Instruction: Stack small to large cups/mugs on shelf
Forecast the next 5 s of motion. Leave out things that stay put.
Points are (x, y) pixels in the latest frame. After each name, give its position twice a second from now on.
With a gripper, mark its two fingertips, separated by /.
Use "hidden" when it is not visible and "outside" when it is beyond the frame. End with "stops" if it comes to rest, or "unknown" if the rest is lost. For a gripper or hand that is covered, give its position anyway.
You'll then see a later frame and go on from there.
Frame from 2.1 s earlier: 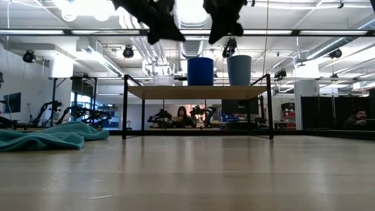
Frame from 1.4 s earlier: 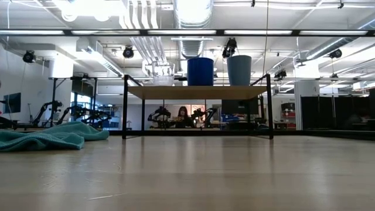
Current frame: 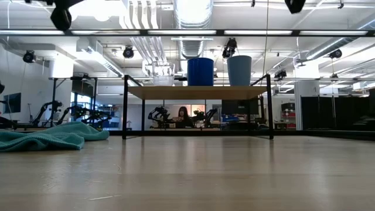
robot's left gripper: (105, 1)/(105, 1) (98, 14)/(98, 14) (101, 42)/(101, 42) (103, 60)/(103, 60) (104, 71)/(104, 71) (105, 81)/(105, 81) (105, 83)/(105, 83) (105, 82)/(105, 82) (104, 72)/(104, 72) (103, 62)/(103, 62) (103, 65)/(103, 65)
robot's right gripper: outside outside (273, 14)/(273, 14) (275, 31)/(275, 31) (274, 54)/(274, 54) (276, 62)/(276, 62) (276, 62)/(276, 62) (282, 40)/(282, 40) (290, 22)/(290, 22) (294, 17)/(294, 17) (300, 9)/(300, 9)

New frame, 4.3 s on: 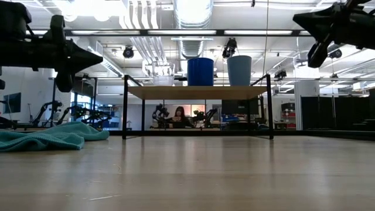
robot's left gripper: (103, 63)/(103, 63) (103, 63)/(103, 63) (104, 66)/(104, 66) (104, 66)/(104, 66) (103, 63)/(103, 63) (103, 56)/(103, 56) (102, 68)/(102, 68) (101, 74)/(101, 74) stops
robot's right gripper: (293, 18)/(293, 18) (297, 12)/(297, 12) (300, 8)/(300, 8) (298, 11)/(298, 11) (297, 34)/(297, 34) (301, 58)/(301, 58) (296, 59)/(296, 59) stops

